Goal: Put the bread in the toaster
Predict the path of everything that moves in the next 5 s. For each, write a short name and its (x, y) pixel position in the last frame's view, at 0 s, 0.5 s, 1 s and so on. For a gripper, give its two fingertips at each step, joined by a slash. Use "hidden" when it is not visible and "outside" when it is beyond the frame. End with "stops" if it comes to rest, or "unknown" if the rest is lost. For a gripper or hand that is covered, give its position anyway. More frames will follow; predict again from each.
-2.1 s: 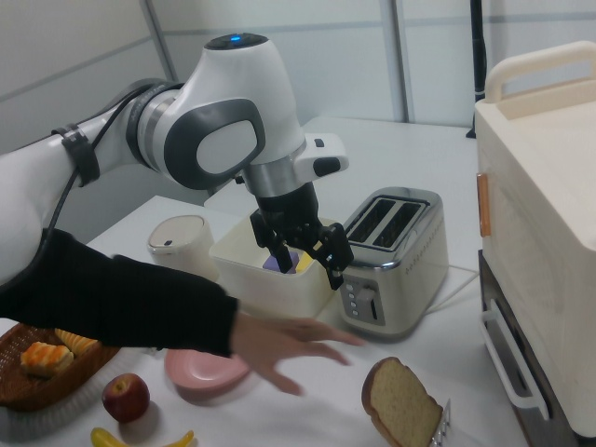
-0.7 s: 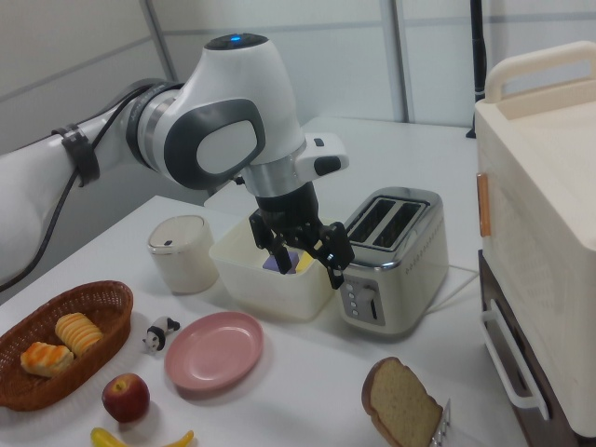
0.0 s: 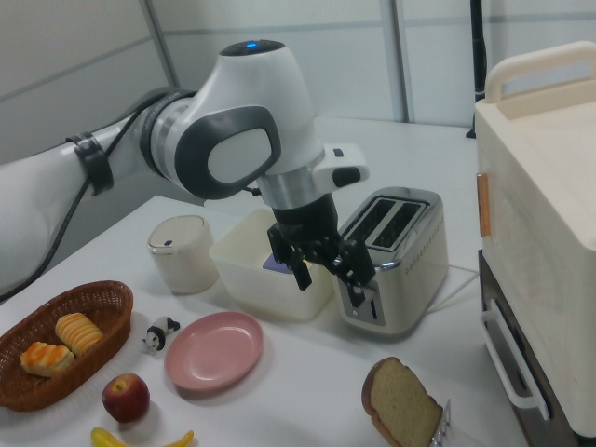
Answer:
slice of bread: (402, 406) (402, 406) (402, 406) (402, 406) (402, 406) (402, 405) (402, 404) (402, 392) (404, 336) (407, 280) (402, 226)
gripper: (359, 303)/(310, 288) (384, 351)/(335, 333) (393, 374)/(344, 357) (397, 386)/(360, 375) (386, 386)/(367, 380) (399, 384)/(351, 371) (387, 393)/(364, 387) (381, 383)/(373, 381) (380, 347)/(375, 346) (376, 281)/(372, 279) (375, 211)/(371, 209)

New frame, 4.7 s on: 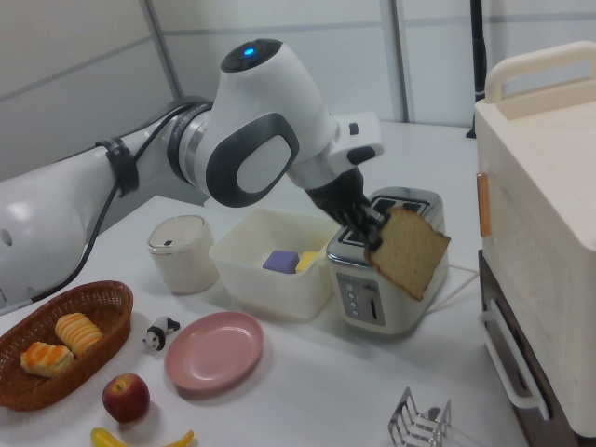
slice of bread: (408, 252) (396, 201) (390, 192) (387, 202) (387, 210) (390, 215) (392, 220) stops
gripper: (378, 248)/(374, 246) (369, 188)/(365, 186) (357, 199)/(353, 196) (358, 211)/(354, 208) (369, 220)/(352, 208) (380, 224)/(351, 205) (379, 236)/(351, 216) (380, 257)/(359, 241) (383, 250)/(358, 232) (390, 229)/(374, 218) (390, 235)/(373, 224)

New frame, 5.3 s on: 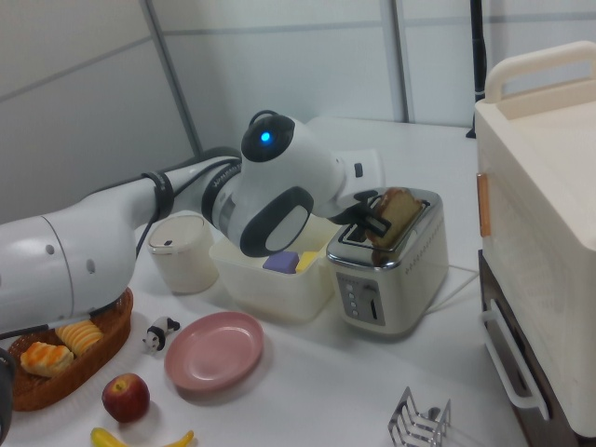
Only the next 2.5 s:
gripper: (380, 231)/(376, 228) (370, 225)/(366, 222) (377, 230)/(359, 219) (382, 231)/(353, 213) (373, 237)/(334, 216) (352, 269)/(311, 251)

